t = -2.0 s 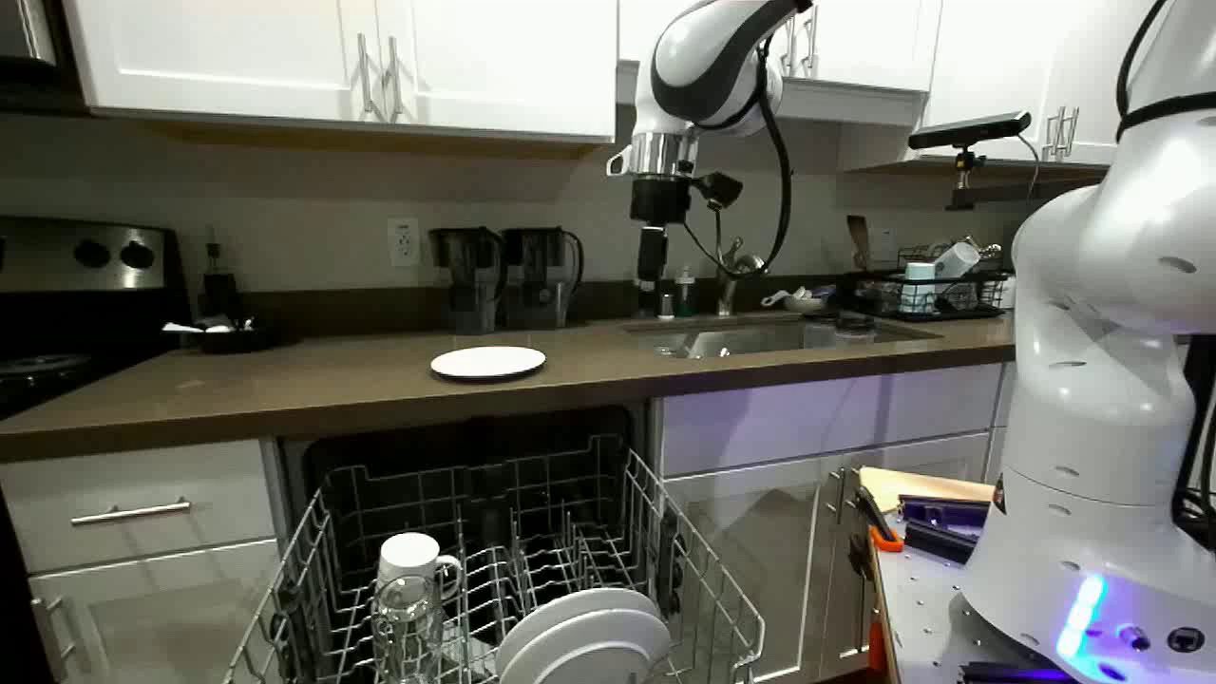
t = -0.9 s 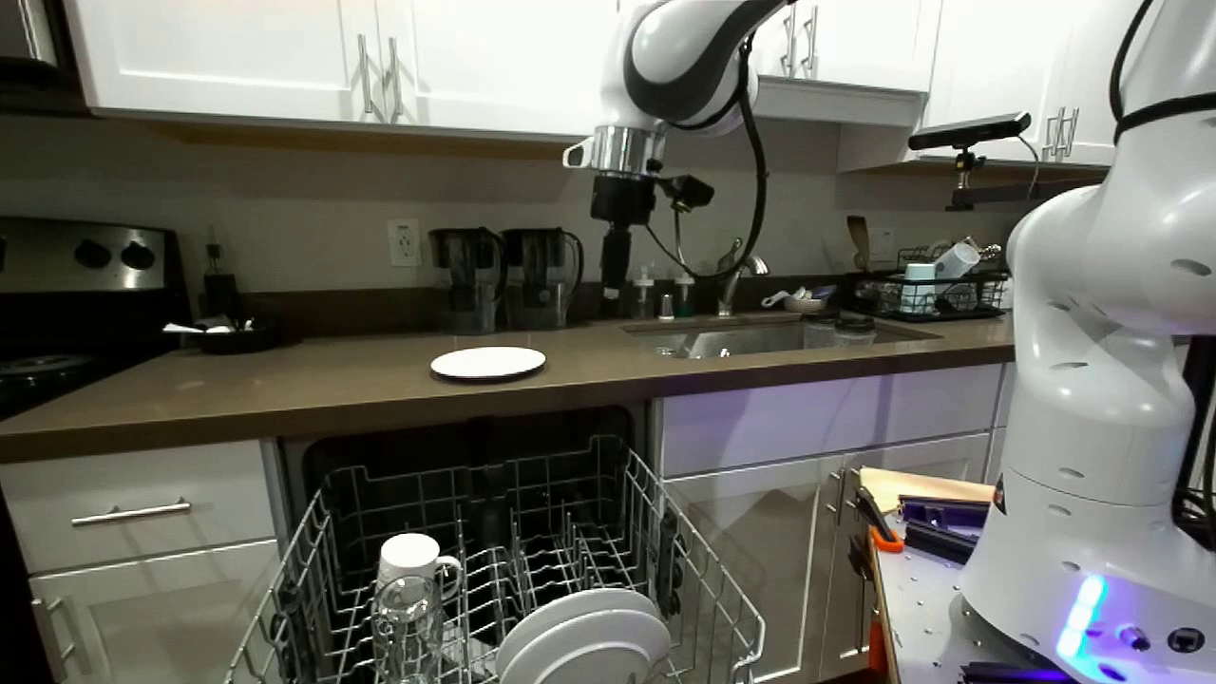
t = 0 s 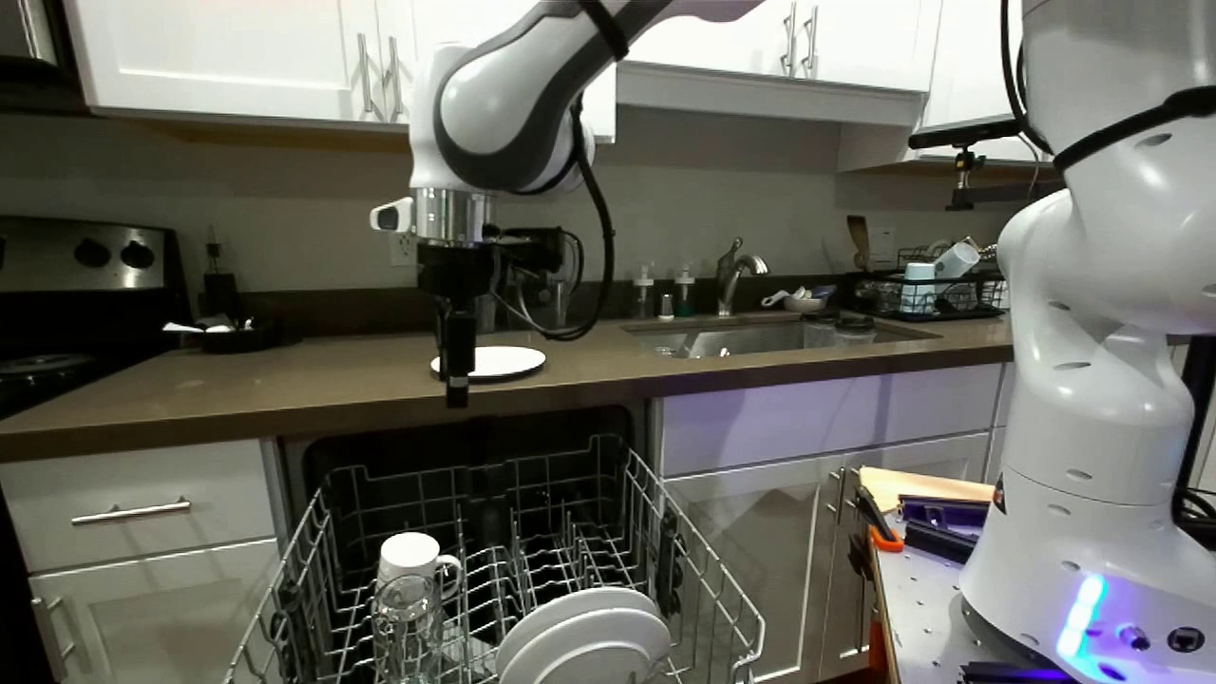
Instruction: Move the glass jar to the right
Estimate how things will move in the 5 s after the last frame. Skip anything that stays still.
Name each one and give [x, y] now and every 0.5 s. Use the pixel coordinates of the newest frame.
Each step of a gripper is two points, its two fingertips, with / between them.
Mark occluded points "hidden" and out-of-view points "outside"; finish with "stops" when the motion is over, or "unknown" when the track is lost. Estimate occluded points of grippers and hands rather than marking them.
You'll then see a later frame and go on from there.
clear glass jar: [407, 638] [407, 638] [407, 638] [407, 638] [407, 638] [407, 638] [407, 638] [396, 615] [415, 572] [450, 523] [484, 475]
gripper: [450, 382]/[457, 407] [409, 405]/[416, 433] [391, 465]/[392, 503] [386, 523]/[386, 571] [389, 555]/[386, 608] [407, 582]/[404, 636] [420, 601]/[417, 649] [416, 584]/[411, 630] [399, 521]/[391, 562] [437, 473]/[434, 508] [494, 439]/[490, 469]

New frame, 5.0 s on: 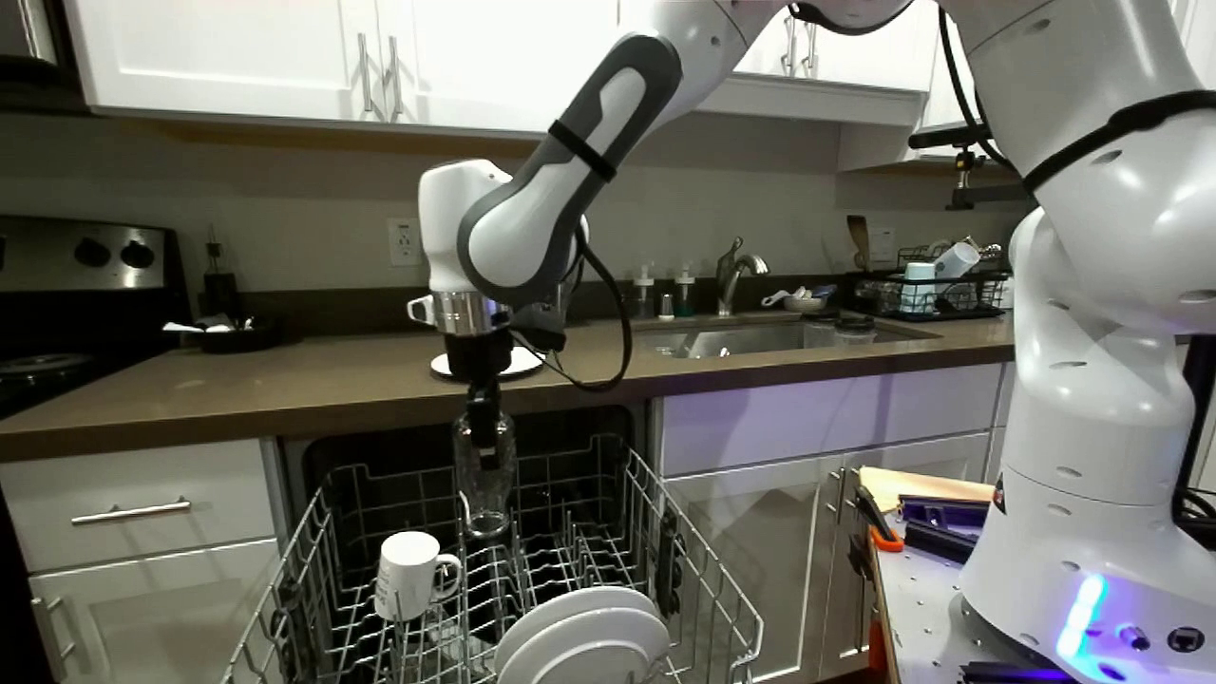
clear glass jar: [484, 475] [521, 480] [557, 484] [574, 490] [577, 503] [578, 516] [580, 523] [588, 535] [592, 544] stops
gripper: [494, 439]/[490, 469] [546, 435]/[542, 463] [575, 452]/[566, 479] [588, 463]/[574, 491] [593, 474]/[575, 502] [595, 490]/[575, 520] [597, 495]/[577, 526] [606, 504]/[586, 536] [612, 515]/[592, 548] stops

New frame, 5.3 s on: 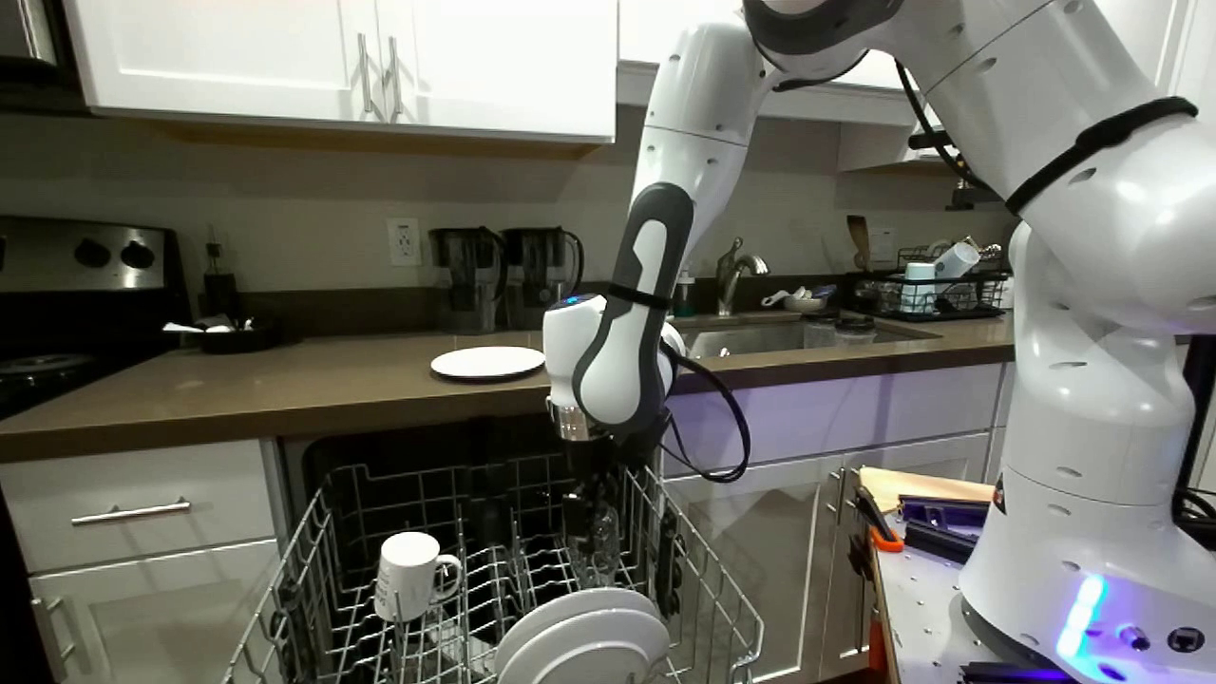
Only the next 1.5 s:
gripper: [610, 516]/[588, 552] [606, 511]/[583, 547] [585, 482]/[565, 518] [578, 450]/[561, 483]

